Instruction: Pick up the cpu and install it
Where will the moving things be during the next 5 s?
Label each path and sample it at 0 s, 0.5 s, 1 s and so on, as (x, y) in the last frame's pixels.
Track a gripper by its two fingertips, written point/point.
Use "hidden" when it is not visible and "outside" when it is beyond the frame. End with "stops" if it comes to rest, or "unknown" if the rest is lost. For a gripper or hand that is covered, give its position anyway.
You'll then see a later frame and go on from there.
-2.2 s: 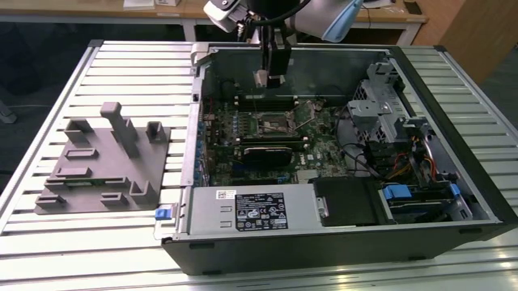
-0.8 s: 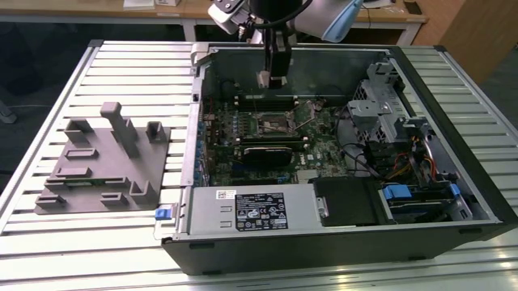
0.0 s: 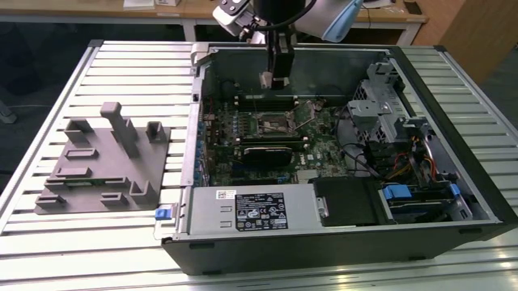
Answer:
silver CPU chip: (273, 80) (273, 81) (273, 81) (273, 82) (274, 82) (275, 83) (277, 84) (278, 86) stops
gripper: (277, 93)/(274, 78) (278, 93)/(275, 78) (278, 94)/(275, 79) (278, 95)/(275, 79) (278, 95)/(275, 79) (280, 95)/(277, 80) (282, 96)/(279, 81) (283, 98)/(280, 83) stops

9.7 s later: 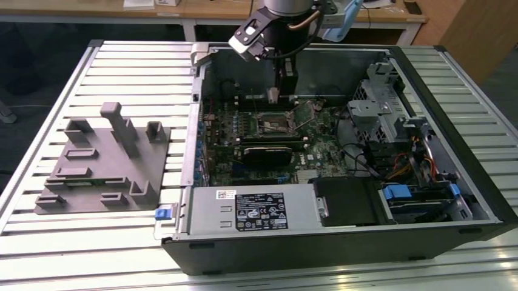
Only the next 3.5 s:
silver CPU chip: (279, 96) (279, 98) (278, 99) (278, 100) (278, 103) stops

